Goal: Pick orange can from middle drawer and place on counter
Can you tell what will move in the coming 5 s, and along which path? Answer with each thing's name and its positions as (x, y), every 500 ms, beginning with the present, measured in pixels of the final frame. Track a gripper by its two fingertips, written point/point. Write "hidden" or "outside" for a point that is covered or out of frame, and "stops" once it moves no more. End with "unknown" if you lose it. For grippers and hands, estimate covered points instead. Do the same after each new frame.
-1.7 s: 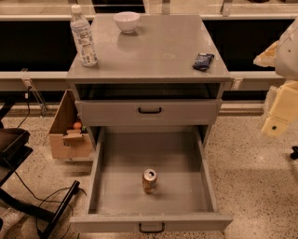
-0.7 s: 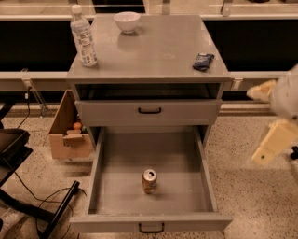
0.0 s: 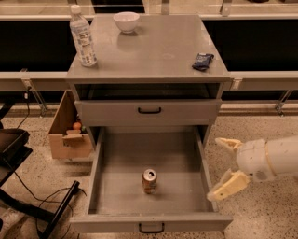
robot gripper: (216, 140)/(208, 197) (211, 143)/(201, 197) (207, 146)/(195, 196) (200, 148)/(187, 194) (190, 148)/(179, 189) (181, 149)/(172, 186) (174, 151)/(166, 190) (166, 156)/(159, 191) (156, 163)/(150, 188) (148, 169)/(143, 186) (149, 168)/(145, 186)

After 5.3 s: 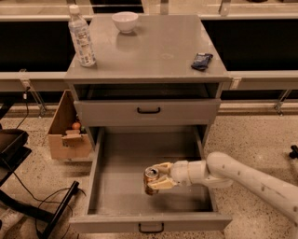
orange can: (151, 181) (169, 150) (186, 119) (197, 83) (193, 36) (179, 32) (174, 32) (175, 28) (172, 25) (167, 33) (166, 36)
robot gripper: (152, 167)/(148, 185) (171, 135)/(166, 152) (190, 104)/(185, 119) (201, 68)/(195, 81) (195, 23)/(188, 31) (180, 21)/(172, 28) (175, 21)/(167, 29) (174, 17)/(166, 24) (171, 14)/(162, 20) (168, 21)/(159, 28) (166, 24)/(158, 31)

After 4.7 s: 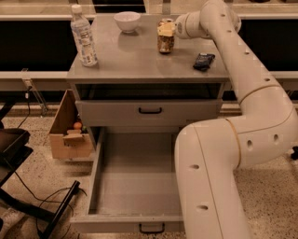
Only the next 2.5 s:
robot gripper: (166, 24)/(158, 31) (166, 24)/(158, 31) (167, 24)/(157, 32) (173, 23)/(152, 35) (187, 20)/(160, 34) (204, 16)/(175, 30)

